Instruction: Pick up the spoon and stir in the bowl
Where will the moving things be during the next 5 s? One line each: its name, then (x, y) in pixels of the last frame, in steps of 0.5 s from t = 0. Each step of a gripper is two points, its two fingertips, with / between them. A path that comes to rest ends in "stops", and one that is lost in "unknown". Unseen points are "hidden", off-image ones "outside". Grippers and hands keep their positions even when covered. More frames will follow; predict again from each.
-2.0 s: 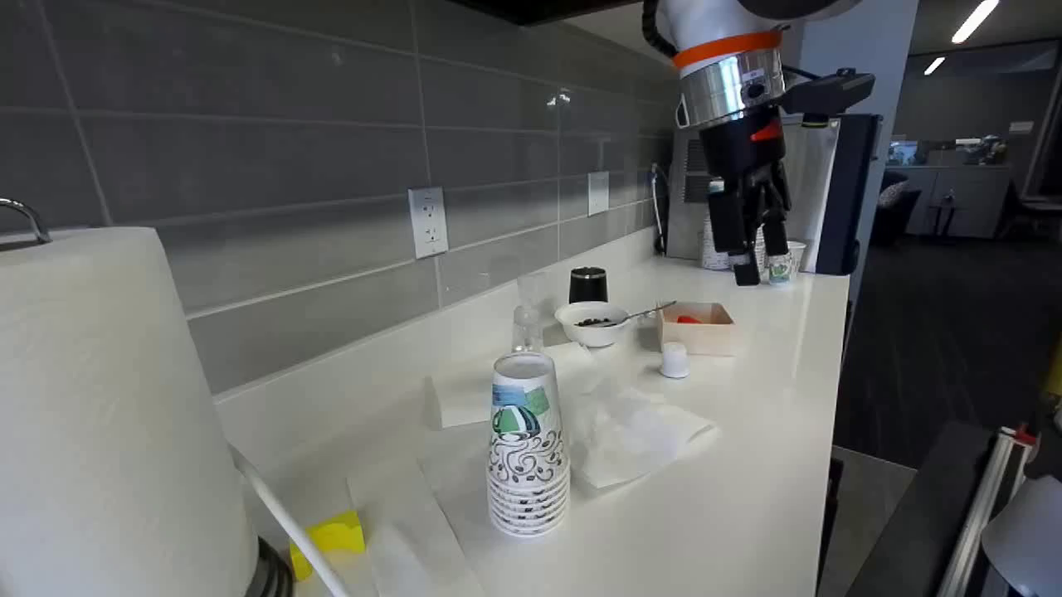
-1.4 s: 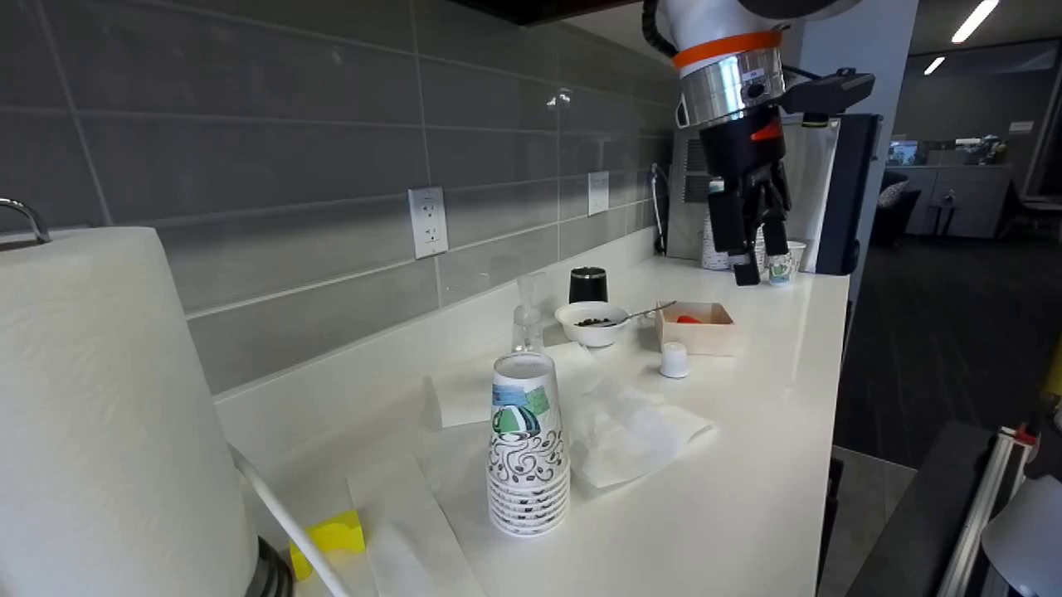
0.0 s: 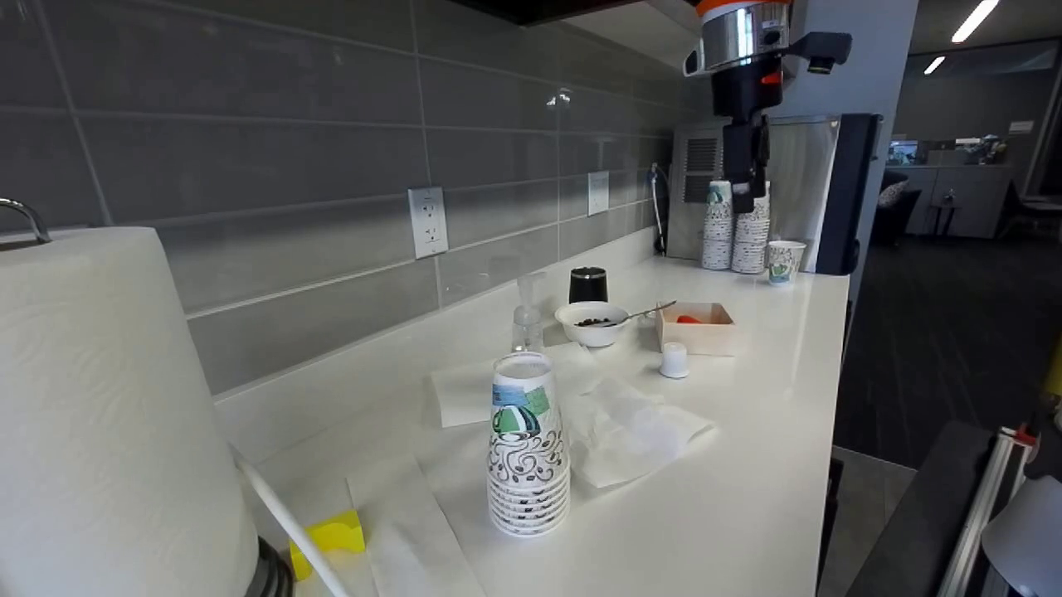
gripper: (756, 197)/(745, 212) (726, 207)/(725, 213) (710, 232)/(708, 234) (701, 258)/(696, 260) (685, 281)/(674, 287) (675, 288)/(662, 294) (673, 291)/(660, 297) (674, 295)/(661, 299) (673, 296)/(661, 300) (674, 300)/(661, 305) (676, 313)/(664, 317)

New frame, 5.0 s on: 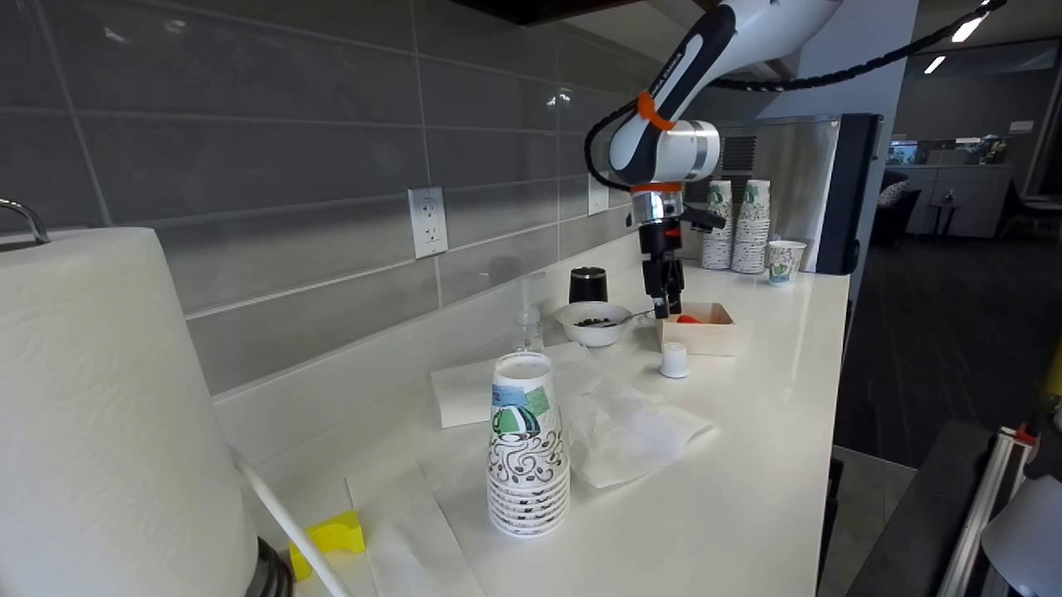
metal spoon: (636, 315) (636, 317) (637, 317) (635, 313) (633, 308) (624, 306) (614, 304) (615, 303) (611, 303) stops
white bowl with dark contents: (592, 323) (592, 323) (594, 323) (594, 323) (594, 323) (587, 323) (578, 322) (574, 322) stops
gripper: (676, 313)/(664, 317) (670, 316)/(666, 317) (672, 317)/(668, 318) (681, 301)/(677, 303) (677, 288)/(672, 290) (663, 301)/(658, 304) (653, 290)/(648, 293) (657, 287)/(652, 290) (651, 285)/(646, 287) (636, 286)/(631, 288) (646, 284)/(640, 287)

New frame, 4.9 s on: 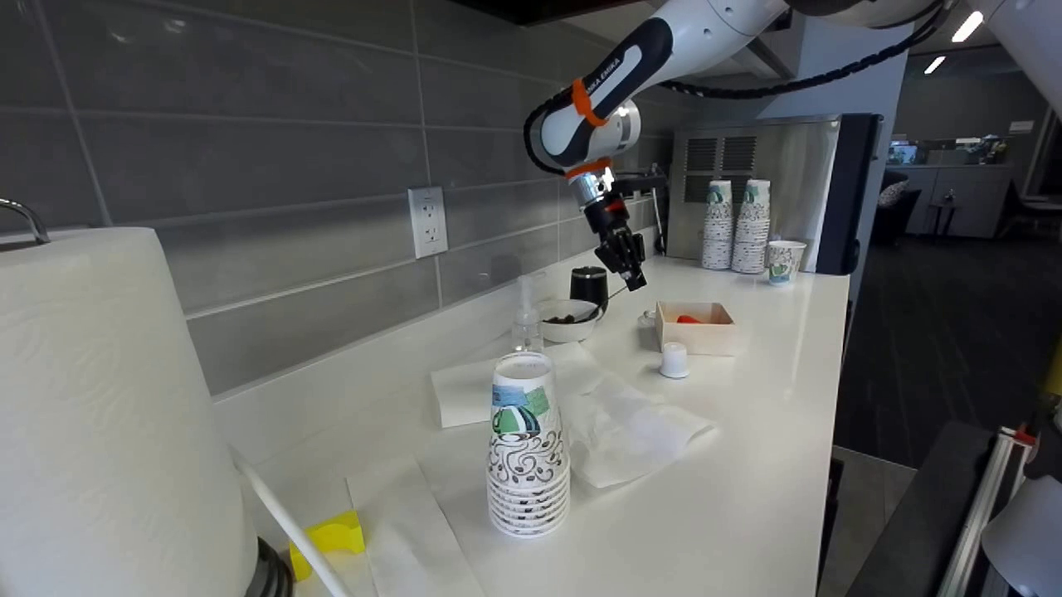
metal spoon: (602, 303) (616, 302) (604, 302) (592, 303) (598, 302) (605, 302) (597, 300) (591, 302) (598, 299) (590, 300) (577, 300)
gripper: (643, 285)/(637, 288) (656, 282)/(651, 284) (642, 284)/(638, 286) (624, 283)/(620, 286) (629, 283)/(624, 286) (644, 282)/(640, 284) (635, 279)/(631, 281) (629, 278)/(625, 280) (640, 276)/(636, 278) (623, 275)/(619, 277) (616, 274)/(612, 276)

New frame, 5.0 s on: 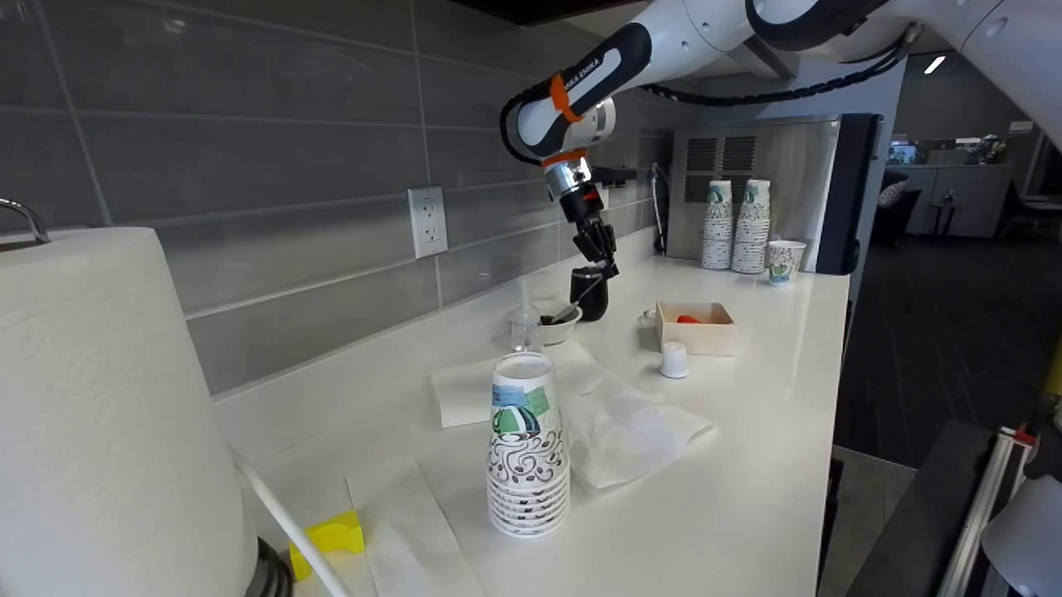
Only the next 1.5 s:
gripper: (616, 274)/(612, 276) (615, 277)/(612, 279) (625, 294)/(622, 296) (625, 305)/(623, 307)

